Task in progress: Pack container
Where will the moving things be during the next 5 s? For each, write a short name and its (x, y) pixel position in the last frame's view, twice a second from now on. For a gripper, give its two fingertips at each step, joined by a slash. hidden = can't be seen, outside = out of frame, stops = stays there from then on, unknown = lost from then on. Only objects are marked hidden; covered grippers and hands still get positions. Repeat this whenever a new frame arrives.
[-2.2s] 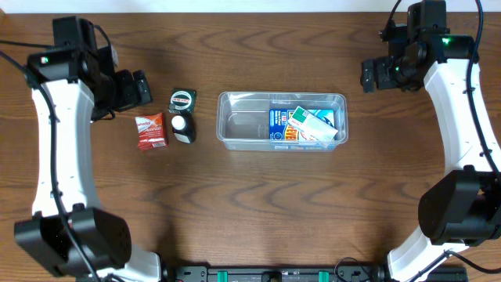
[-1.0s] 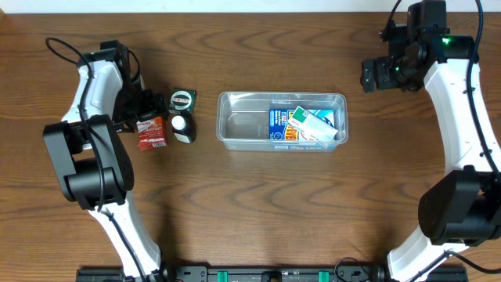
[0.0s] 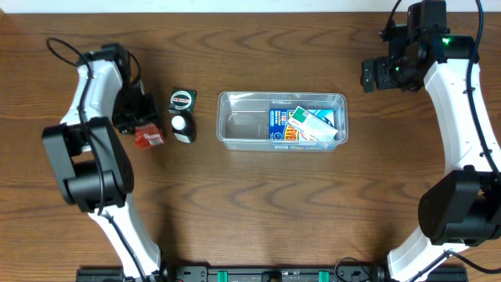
red medicine box: (148, 131) (167, 87) (240, 94) (249, 110) (256, 123) (255, 126) stops
robot's left gripper: (139, 131)/(157, 125) (166, 80)/(188, 76) (242, 98)/(263, 98) (246, 116)/(265, 115) (247, 122)/(265, 121) (243, 122)/(269, 121) (239, 120)/(265, 119) (192, 69)/(234, 69) (123, 71)/(163, 64) (135, 85)/(172, 82) (145, 86)/(181, 86)

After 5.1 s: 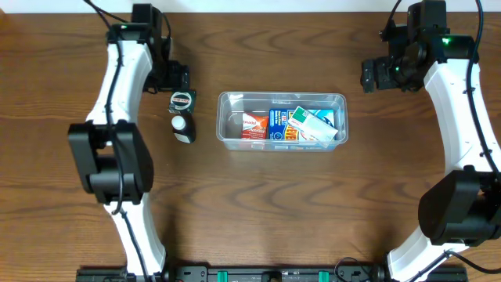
dark green box with white ring: (182, 101) (182, 101) (182, 101) (178, 92) (170, 76) (205, 92) (251, 113) (258, 118) (259, 119) (254, 120) (254, 120)
robot's left gripper: (150, 90)/(184, 90) (167, 90)/(199, 95) (172, 102)/(198, 106) (174, 108)/(193, 110) (158, 75)/(182, 74) (210, 93)/(235, 93) (240, 114)/(264, 118) (249, 120)/(270, 124) (246, 119)/(272, 124) (236, 120)/(266, 126) (230, 102)/(265, 108)

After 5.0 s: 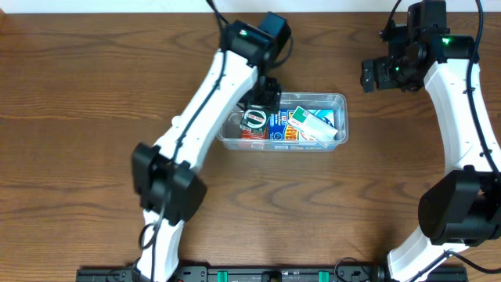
dark bottle with white cap: (183, 128) (183, 128) (183, 128) (184, 128) (187, 128) (189, 127) (197, 126) (207, 123) (218, 117) (230, 112) (232, 113)
robot's left gripper: (230, 102)/(265, 108) (164, 103)/(200, 98) (165, 118)/(198, 111) (173, 126)/(193, 118) (178, 123)/(189, 118) (174, 119)/(184, 114) (180, 120)/(190, 116) (196, 96)/(207, 93) (218, 92)/(229, 92) (226, 93)/(237, 96) (227, 95)/(237, 99)

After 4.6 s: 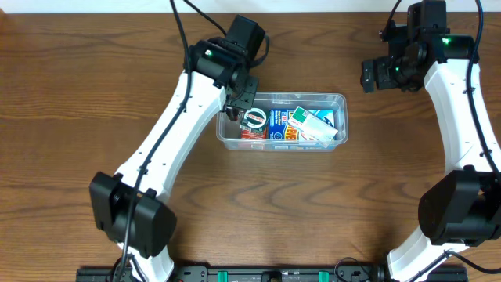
dark bottle with white cap: (233, 110) (232, 114) (233, 118) (237, 124) (236, 126) (229, 128) stops
robot's left gripper: (227, 93)/(238, 96) (227, 96)/(236, 100) (231, 102)/(240, 106) (234, 107)/(243, 109) (230, 104)/(246, 106) (229, 104)/(244, 107) (196, 93)/(241, 98) (167, 117)/(218, 119) (134, 89)/(185, 82) (113, 140)/(154, 130) (124, 154)/(162, 146)

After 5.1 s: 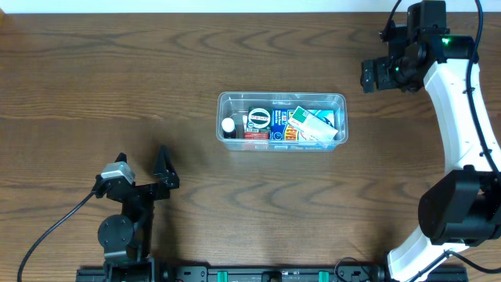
robot's right gripper: (362, 82)/(402, 78) (362, 82)/(402, 78) (362, 82)/(402, 78) (362, 78)/(402, 72) (382, 61)/(443, 45) (373, 123)/(429, 107) (350, 160)/(395, 145) (353, 162)/(396, 153) (358, 160)/(402, 154) stops

